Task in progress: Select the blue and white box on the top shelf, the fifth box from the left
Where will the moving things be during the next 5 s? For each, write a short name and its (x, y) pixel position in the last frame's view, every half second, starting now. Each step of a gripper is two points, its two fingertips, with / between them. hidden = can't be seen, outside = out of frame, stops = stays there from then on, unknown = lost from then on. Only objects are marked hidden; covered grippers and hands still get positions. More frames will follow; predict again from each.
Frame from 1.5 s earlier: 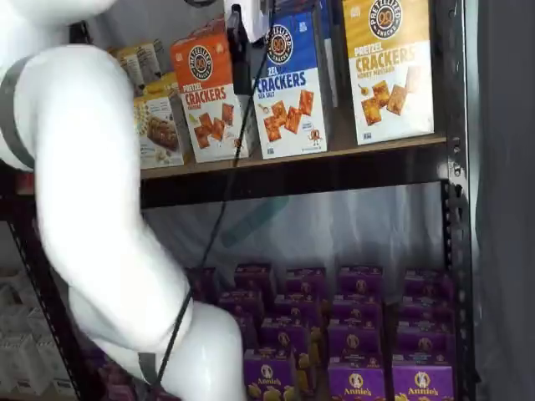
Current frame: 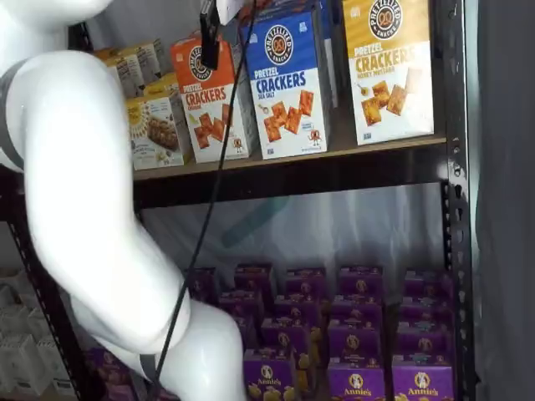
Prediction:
robot gripper: (209, 67)/(217, 60) (214, 48)/(223, 43) (218, 30)/(228, 25) (235, 33)/(244, 28) (252, 38)/(260, 33) (266, 45)/(275, 38) (273, 50)/(281, 43) (268, 55)/(279, 48) (268, 58)/(278, 50) stops

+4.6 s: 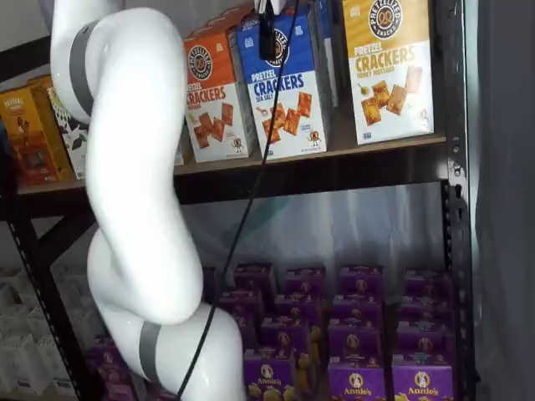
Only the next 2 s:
blue and white pretzel crackers box: (286, 84) (285, 84) (276, 88) (268, 92) (259, 95)
robot gripper: (267, 59)/(278, 52) (267, 60)/(278, 53) (258, 62)/(268, 54) (248, 63)/(259, 56) (238, 64)/(250, 58)

